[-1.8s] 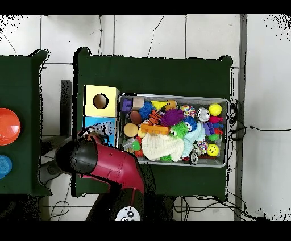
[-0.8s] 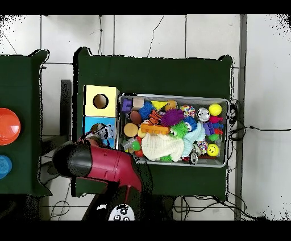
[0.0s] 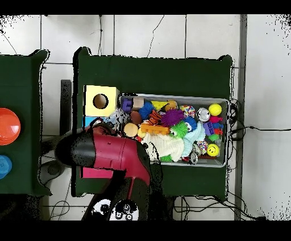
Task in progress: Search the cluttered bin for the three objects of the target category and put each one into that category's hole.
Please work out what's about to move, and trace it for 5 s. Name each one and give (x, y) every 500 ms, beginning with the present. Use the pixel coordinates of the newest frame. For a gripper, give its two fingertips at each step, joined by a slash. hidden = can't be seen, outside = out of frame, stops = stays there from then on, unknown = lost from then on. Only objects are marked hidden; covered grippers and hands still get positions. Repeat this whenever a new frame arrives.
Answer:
crushed clear plastic bottle: (119, 118) (114, 120) (109, 123) (106, 127) (106, 129) (109, 127) (115, 126) (117, 126) (115, 126) (111, 127) (109, 128)
robot gripper: (112, 117)/(118, 124) (108, 119)/(114, 125) (104, 122)/(109, 128) (100, 126)/(105, 132) (100, 127)/(106, 133) (103, 125)/(108, 132) (108, 125)/(113, 131) (110, 125)/(115, 131) (107, 124)/(112, 132) (100, 124)/(109, 135) (94, 126)/(103, 139)

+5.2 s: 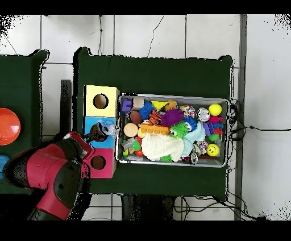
robot gripper: (91, 127)/(100, 141) (86, 132)/(95, 145) (88, 129)/(96, 142) (112, 116)/(121, 129) (132, 105)/(140, 118) (134, 104)/(142, 118) (129, 108)/(137, 121) (131, 107)/(138, 121) (126, 108)/(133, 122) (122, 110)/(129, 124) (119, 112)/(126, 126)

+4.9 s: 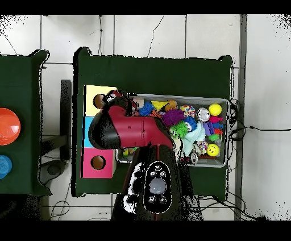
robot gripper: (119, 112)/(126, 126) (118, 113)/(125, 127) (120, 115)/(126, 129) (120, 117)/(124, 132) (116, 119)/(119, 135) (111, 121)/(114, 137) (107, 122)/(109, 137) (106, 123)/(108, 136) (107, 125)/(108, 134) stops

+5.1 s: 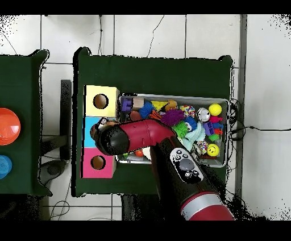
crushed clear plastic bottle: hidden hidden hidden (120, 134) (132, 133) stops
robot gripper: (108, 127)/(109, 133) (109, 126)/(110, 132) (111, 122)/(112, 128) (115, 114)/(116, 120) (118, 104)/(119, 109) (118, 102)/(119, 107) (127, 110)/(128, 115) (151, 119)/(152, 126) (160, 118)/(163, 132) (159, 121)/(162, 137) (149, 128)/(151, 144)

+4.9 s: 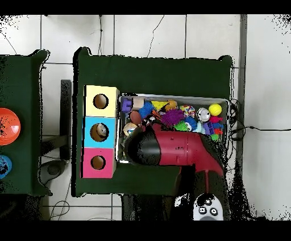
robot gripper: (151, 127)/(154, 142) (141, 133)/(142, 148) (136, 136)/(136, 151) (147, 136)/(146, 151) (148, 135)/(146, 151) (137, 134)/(135, 149) (132, 132)/(130, 147) (133, 130)/(131, 146) (131, 131)/(130, 147) (130, 133)/(128, 148) (129, 133)/(127, 148)

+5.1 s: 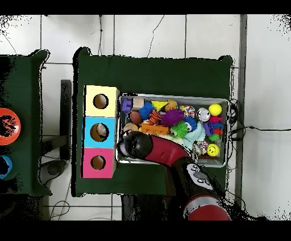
robot gripper: (129, 133)/(127, 148) (122, 140)/(120, 156) (124, 136)/(122, 152) (130, 132)/(128, 147) (135, 131)/(132, 146) (135, 129)/(130, 143) (134, 128)/(127, 141) (134, 126)/(127, 139) (135, 123)/(128, 136) (136, 120)/(128, 134) (136, 120)/(128, 133)

